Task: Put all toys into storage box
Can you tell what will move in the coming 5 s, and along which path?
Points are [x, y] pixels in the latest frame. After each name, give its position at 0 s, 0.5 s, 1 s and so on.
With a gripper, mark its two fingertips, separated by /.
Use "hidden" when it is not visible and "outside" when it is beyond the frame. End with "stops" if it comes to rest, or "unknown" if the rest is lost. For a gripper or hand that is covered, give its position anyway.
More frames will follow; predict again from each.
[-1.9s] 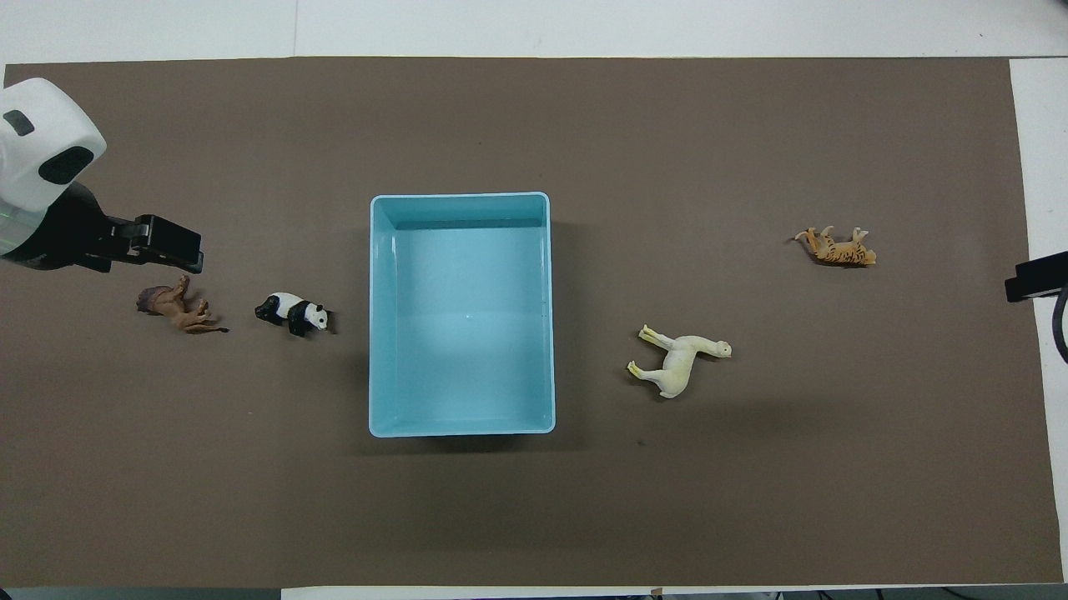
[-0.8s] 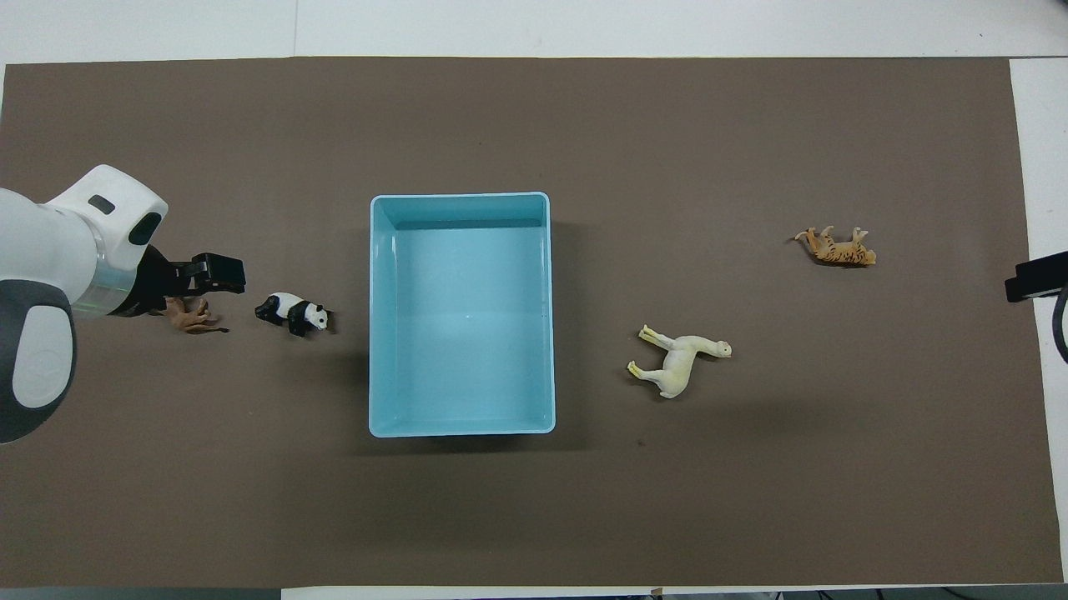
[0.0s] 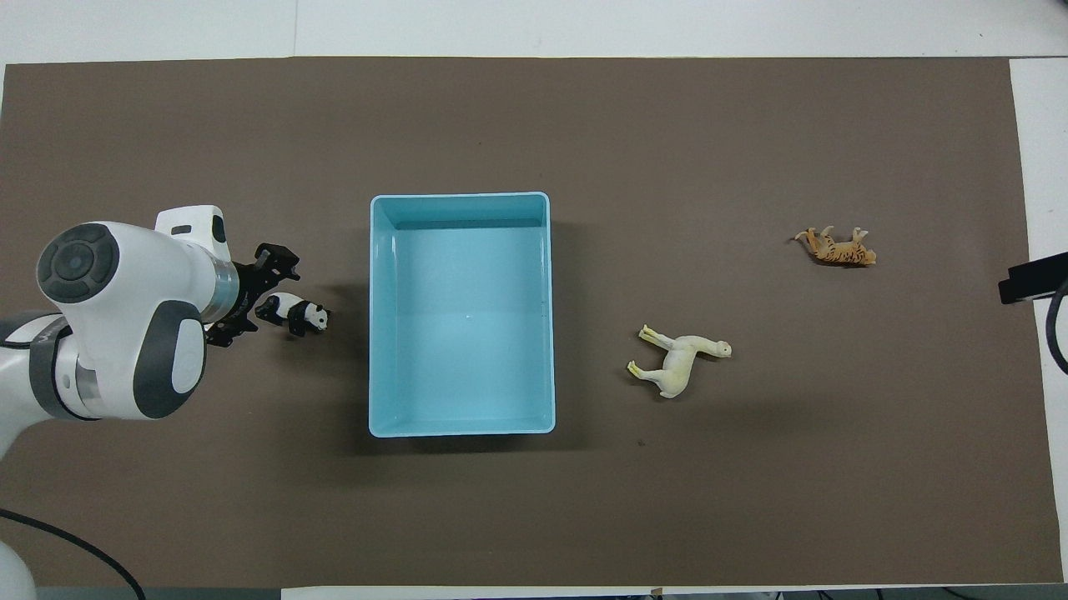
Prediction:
toy panda: [294, 313] [294, 313] [291, 318] [281, 283] [362, 267] [426, 298] [437, 308] stops
cream toy llama: [678, 358] [678, 358] [678, 358] [678, 358] [678, 358] [678, 358] [678, 358] [678, 358] [678, 358] [663, 336] [622, 272]
robot's left gripper: [289, 273]/[250, 321] [295, 287]/[260, 335] [297, 299]/[274, 329] [285, 266]/[262, 294] [404, 264]/[382, 293] [445, 283]/[415, 319] [399, 241]/[358, 295] [231, 212]/[178, 258] [155, 217]/[105, 259] [172, 258]/[122, 296] [167, 279]/[121, 318]
robot's right gripper: outside/[1009, 291] [1043, 269]/[946, 259] [842, 247]/[765, 237] [737, 289]/[673, 271] [712, 327]/[652, 310] [703, 352]/[645, 333] [705, 361]/[647, 342] [702, 367]/[646, 349] [685, 365]/[660, 357] [682, 351]/[658, 342] [683, 280]/[654, 264]

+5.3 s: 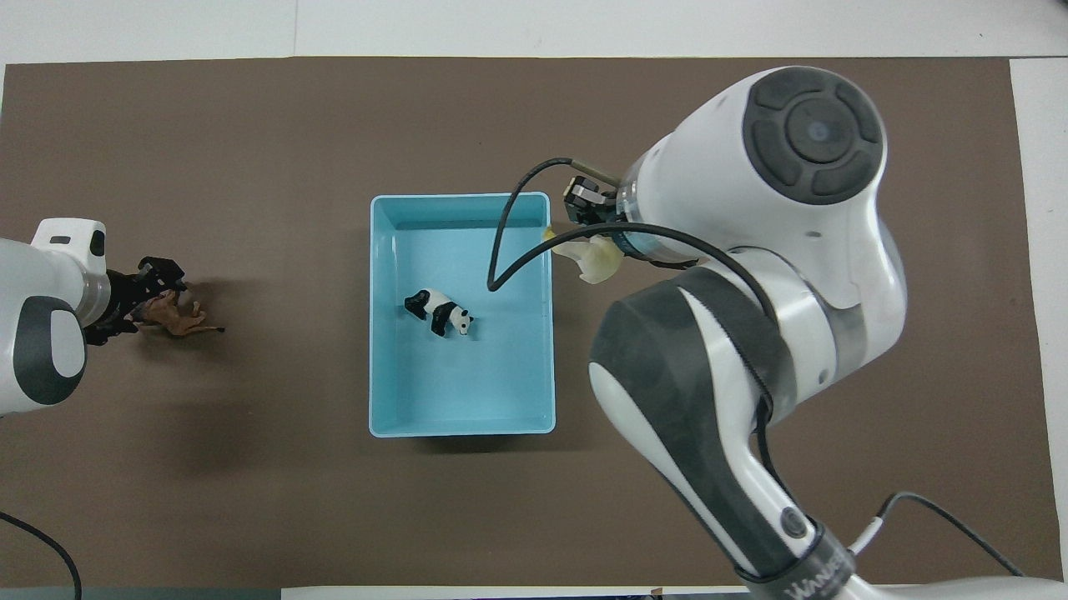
brown toy lion: [170, 310] [158, 306] [150, 283] [163, 259] [251, 249] [385, 254] [429, 264] stops
cream toy llama: [601, 238] [481, 266] [447, 280] hidden [481, 273] stops
robot's left gripper: [175, 284]/[130, 324] [172, 292]/[155, 308] [176, 261]/[160, 273] [178, 251]/[162, 263] [273, 234]/[257, 247] [416, 236]/[401, 251] [457, 234]/[411, 278] [410, 205]/[358, 256] [282, 228]/[206, 262] [217, 263]/[130, 278] [218, 298]/[131, 311]
robot's right gripper: [613, 246]/[582, 230] [505, 270]/[473, 260] [473, 278]/[444, 270] [508, 287]/[447, 274] [691, 204]/[614, 210] [871, 152]/[800, 178] [913, 204]/[855, 232] [882, 191]/[853, 249] [864, 211]/[848, 270] [856, 222]/[842, 280] [850, 221]/[837, 276]

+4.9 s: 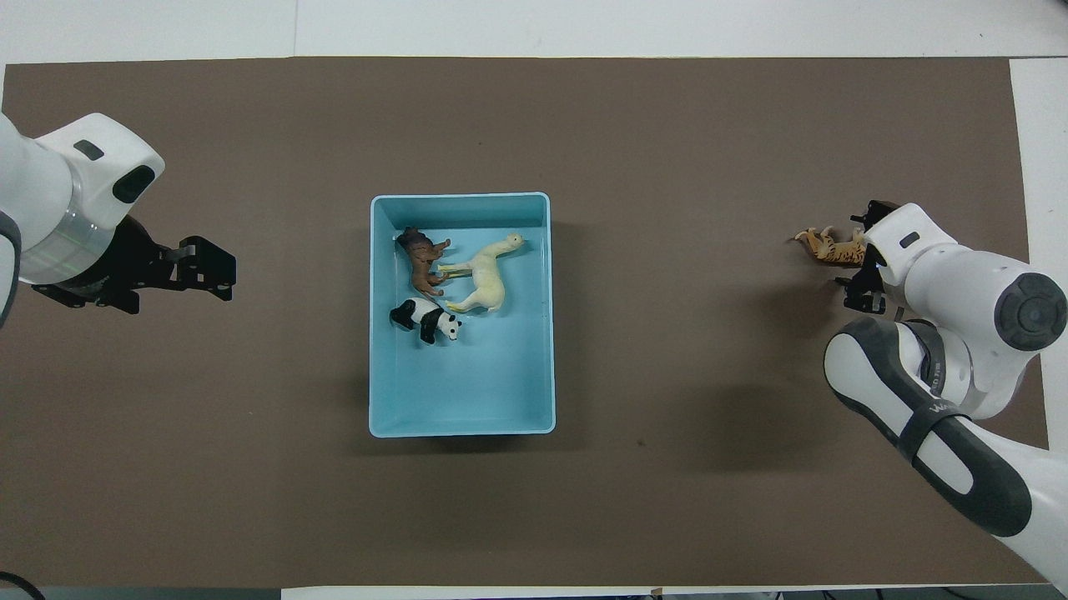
orange toy tiger: [838, 248] [841, 245] [850, 234] [876, 198] [860, 199] [843, 199] [826, 199] [810, 200] [794, 200] stops
robot's left gripper: [221, 290]/[134, 303] [186, 292]/[98, 301] [191, 289]/[103, 297] [206, 277]/[120, 284] stops
robot's right gripper: [853, 220]/[839, 276] [846, 224]/[835, 271] [851, 221]/[847, 237] [868, 186]/[857, 202] [833, 195]/[818, 208] [833, 195]/[818, 208] [808, 203]/[792, 213] [808, 203]/[792, 213] [800, 206]/[784, 216] stops

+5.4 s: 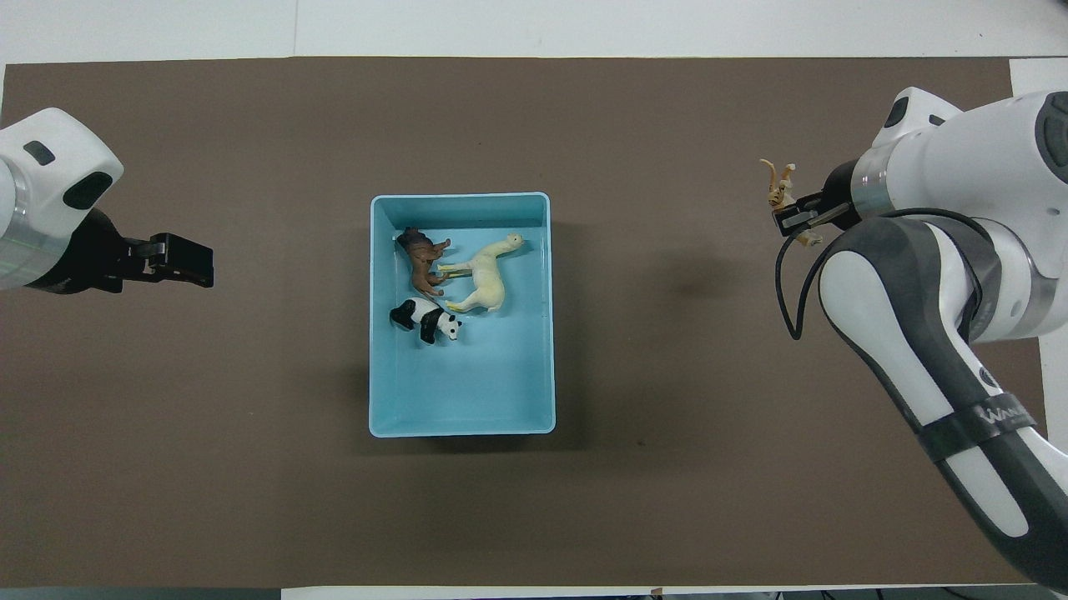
orange toy tiger: [791, 205] [788, 208] [752, 206] [653, 220] [531, 259] [499, 277] hidden [531, 317] stops
robot's right gripper: [793, 211]/[776, 218] [746, 213]/[728, 223] [751, 215]/[732, 223] [673, 225]/[651, 231] [533, 265]/[513, 270] [507, 279]/[471, 289] [568, 234]/[498, 252] [741, 175]/[664, 194] [932, 188]/[844, 198] [1048, 226]/[954, 228] [1061, 238]/[967, 238]

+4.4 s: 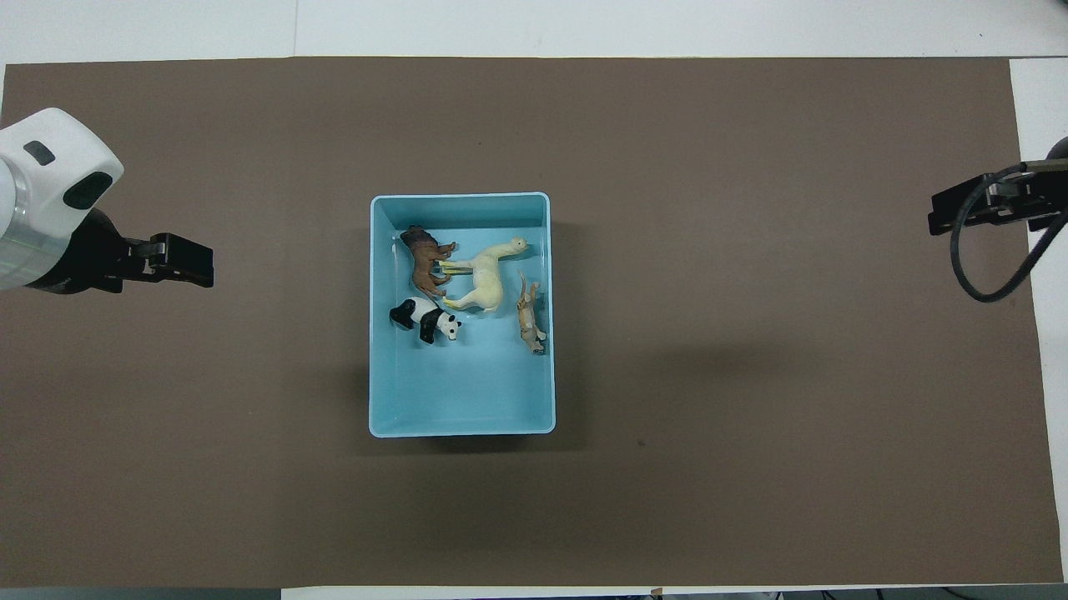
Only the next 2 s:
robot's right gripper: [1030, 220]/[937, 224] [1059, 243]/[966, 242] [1062, 232]/[968, 231] stops

